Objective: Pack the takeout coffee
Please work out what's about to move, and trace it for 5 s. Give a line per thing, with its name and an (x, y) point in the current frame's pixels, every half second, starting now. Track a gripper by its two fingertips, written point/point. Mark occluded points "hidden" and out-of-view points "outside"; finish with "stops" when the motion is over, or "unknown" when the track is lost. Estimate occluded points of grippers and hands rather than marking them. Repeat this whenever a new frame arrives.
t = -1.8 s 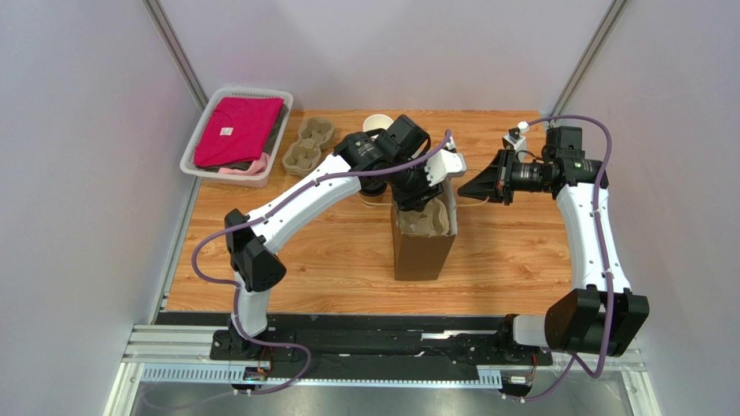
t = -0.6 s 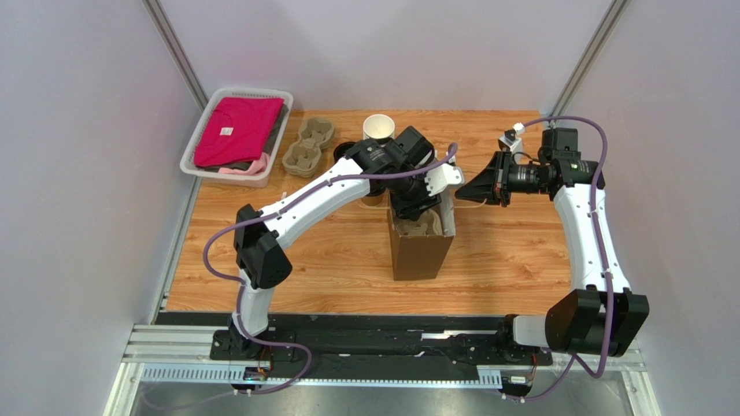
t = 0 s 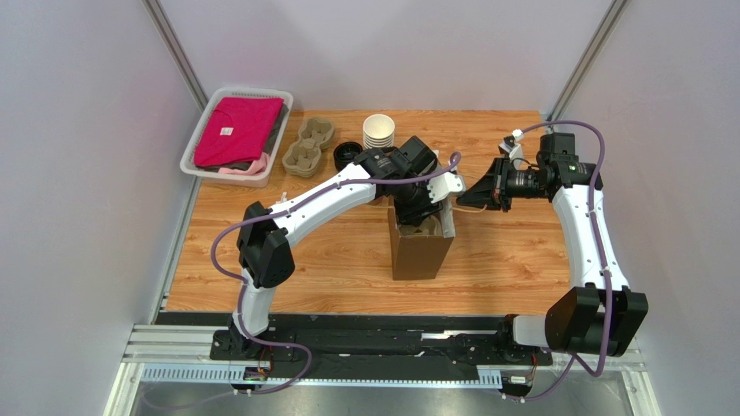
brown paper bag: (422, 220) (422, 220) (422, 220) (422, 220) (422, 220) (422, 220) (421, 222) (422, 235) (421, 243) (421, 237) (421, 236)
cardboard cup carrier: (419, 230) (416, 234) (415, 235) (415, 235) (415, 235) (415, 235) (415, 237) (414, 246) (416, 254) (419, 248) (419, 248)
robot's left gripper: (416, 212)/(419, 226) (410, 211)/(415, 232) (419, 192)/(426, 221) (413, 161)/(424, 193) (368, 134)/(386, 156) (350, 148)/(369, 165) (348, 149)/(367, 164) (340, 156)/(361, 168) (345, 160)/(366, 176) (357, 163)/(378, 180) (358, 169)/(379, 187)
robot's right gripper: (457, 200)/(457, 200) (457, 203)/(457, 203) (458, 200)/(459, 202) (463, 173)/(479, 179) (446, 137)/(465, 123) (414, 165)/(424, 138) (419, 163)/(419, 162) (428, 181)/(428, 181) (432, 190)/(432, 190) (436, 183)/(436, 183) (437, 183)/(437, 183)

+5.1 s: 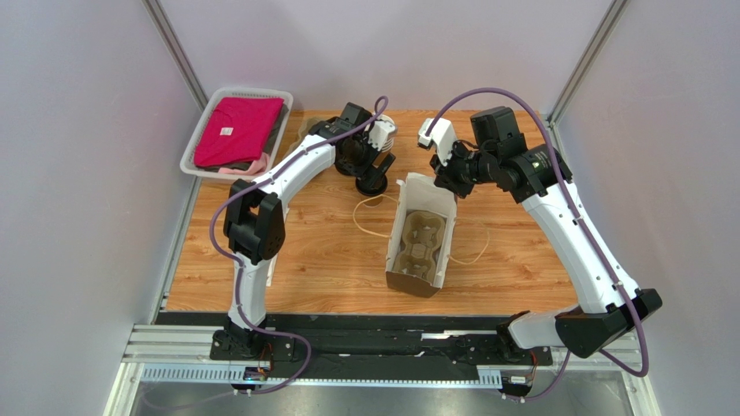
brown paper bag: (421, 236) (421, 236) (421, 236) (421, 236) (421, 233) (420, 232) (420, 234) (415, 237) (408, 240) (401, 243) (396, 244)
cardboard cup carrier: (419, 247) (419, 247) (419, 247) (419, 247) (419, 246) (419, 244) (418, 245) (413, 249) (407, 252) (404, 254) hidden
coffee cup with black lid: (371, 183) (371, 183) (371, 183) (371, 183) (362, 183) (361, 157) (393, 185) hidden hidden hidden hidden
robot's left gripper: (359, 169)/(380, 186) (360, 172)/(380, 189) (361, 174)/(380, 190) (361, 175)/(379, 190) (351, 180)/(370, 194) (324, 121)/(346, 143) (377, 167)/(378, 213) (417, 201)/(407, 239) (419, 206)/(409, 241) (414, 218)/(401, 250) (405, 231)/(391, 261)
robot's right gripper: (437, 183)/(437, 183) (438, 182)/(438, 182) (438, 182)/(438, 182) (438, 182)/(438, 182) (438, 181)/(438, 181) (438, 180)/(438, 180) (436, 184)/(436, 184) (436, 186)/(436, 186) (432, 192)/(432, 192) (429, 195)/(429, 195) (429, 205)/(429, 205)

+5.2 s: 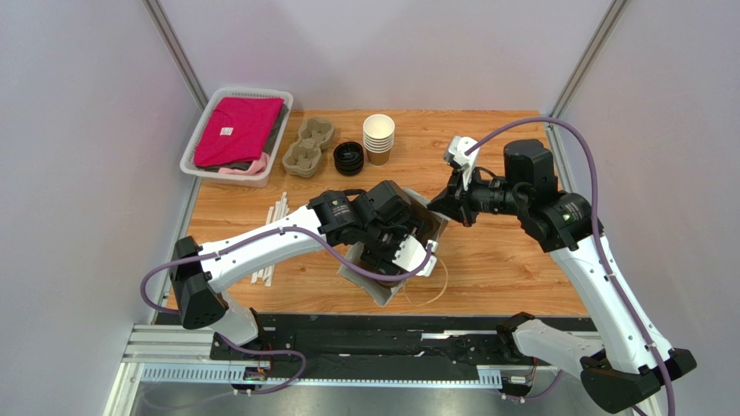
brown paper bag: (394, 245) (394, 241) (395, 240) (393, 240) (392, 238) (392, 240) (393, 240) (396, 235) (399, 233) (398, 228) (402, 215)
cardboard cup carrier: hidden hidden (399, 250) (398, 248) (397, 247) (397, 249) (397, 248) (400, 242) (403, 242) (403, 238) (410, 220)
robot's left gripper: (405, 231)/(390, 261) (394, 235)/(378, 263) (390, 239)/(372, 266) (388, 239)/(367, 264) (388, 239)/(366, 263) (387, 236)/(366, 261) (383, 221)/(365, 250) (374, 214)/(367, 237) (374, 209)/(370, 232) (367, 194)/(367, 224) (354, 180)/(362, 215)
robot's right gripper: (428, 206)/(428, 206) (424, 200)/(424, 200) (436, 219)/(436, 219) (425, 204)/(439, 178) (402, 185)/(408, 151) (393, 182)/(392, 181) (400, 191)/(400, 191) (408, 191)/(408, 191) (414, 192)/(414, 192) (421, 184)/(421, 184) (427, 182)/(427, 182)

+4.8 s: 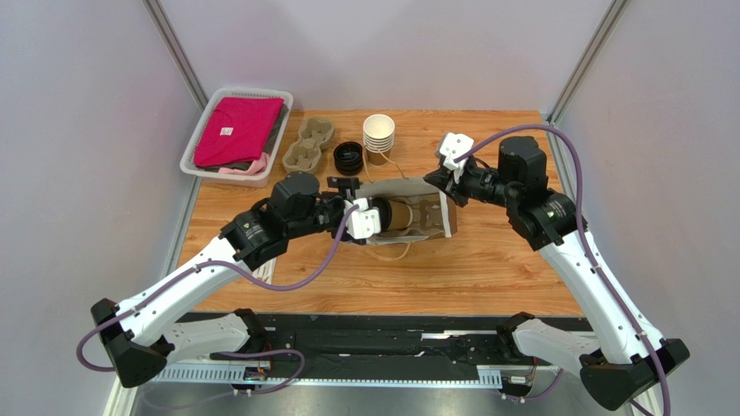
brown paper bag: (402, 213) (401, 221) (402, 236) (405, 241) (399, 232) (398, 235) (398, 237) (397, 238) (397, 237) stops
cardboard cup carrier: (409, 216) (411, 230) (413, 240) (414, 243) (406, 245) (406, 245) (404, 248) (402, 249) (402, 247) (405, 233) (405, 228)
coffee cup with black lid: (391, 215) (388, 233) (386, 242) (385, 242) (380, 235) (378, 237) (379, 237) hidden hidden (382, 226) (385, 220)
robot's left gripper: (363, 184)/(367, 218) (364, 191)/(367, 222) (366, 190)/(369, 222) (348, 182)/(362, 213) (348, 188)/(361, 217) (370, 173)/(374, 194) (382, 205)/(381, 219) (377, 218)/(375, 230) (374, 220)/(372, 232) (375, 212)/(371, 237) (376, 217)/(369, 248)
robot's right gripper: (425, 178)/(425, 178) (427, 181)/(427, 181) (434, 202)/(434, 202) (435, 213)/(435, 213) (432, 208)/(432, 208) (430, 205)/(430, 205) (429, 208)/(429, 208) (417, 205)/(423, 187) (416, 206)/(416, 204) (406, 200)/(406, 200) (404, 207)/(404, 207)

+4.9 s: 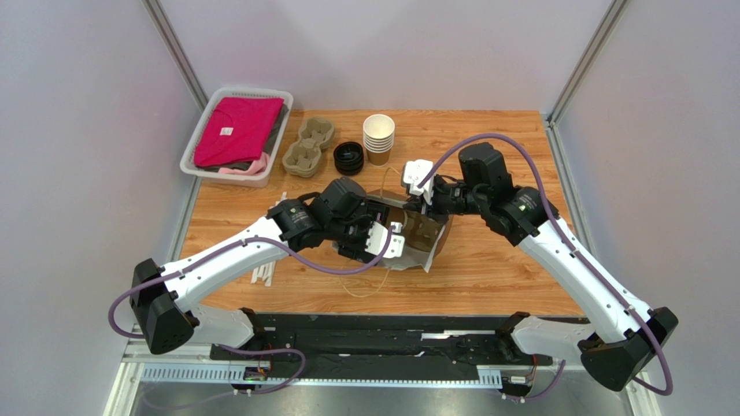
brown paper bag: (395, 231) (395, 232) (395, 232) (393, 234) (390, 235) (388, 230) (387, 225) (385, 220) stops
robot's left gripper: (375, 217)/(368, 247) (381, 219)/(371, 250) (386, 217)/(375, 247) (385, 217)/(374, 248) (383, 218)/(370, 248) (379, 210)/(368, 238) (376, 207)/(366, 231) (374, 210)/(366, 229) (376, 204)/(366, 230) stops
robot's right gripper: (404, 206)/(404, 206) (404, 207)/(404, 207) (403, 207)/(403, 207) (402, 210)/(402, 210) (400, 212)/(400, 212) (397, 210)/(397, 210) (395, 208)/(395, 208) (393, 201)/(393, 201) (393, 196)/(393, 196) stops

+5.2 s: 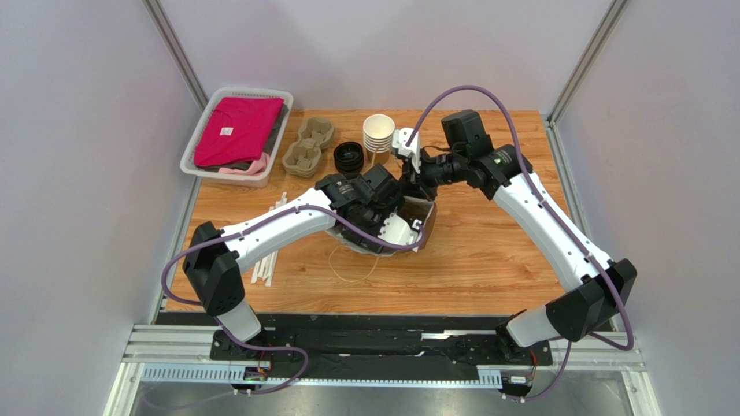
brown paper bag: (383, 216) (385, 215) (386, 214) (386, 217) (387, 215) (393, 212) (398, 210) (415, 199) (423, 197) (425, 201) (427, 202)
coffee cup with black lid: hidden hidden hidden hidden hidden (388, 177) (370, 144) hidden (313, 192) (299, 221) (291, 215)
robot's left gripper: (374, 201)/(360, 231) (370, 204)/(356, 231) (370, 202)/(357, 225) (375, 196)/(362, 220) (380, 182)/(367, 207) (378, 168)/(364, 195) (355, 127)/(348, 159) (301, 133)/(301, 165) (304, 188)/(305, 213) (296, 212)/(298, 234) (294, 204)/(287, 226)
robot's right gripper: (393, 193)/(393, 193) (396, 196)/(396, 196) (397, 196)/(397, 196) (396, 181)/(396, 181) (398, 177)/(398, 177) (403, 172)/(403, 172) (409, 174)/(409, 174) (427, 166)/(427, 166) (438, 168)/(438, 168) (440, 175)/(440, 175) (442, 179)/(442, 179)

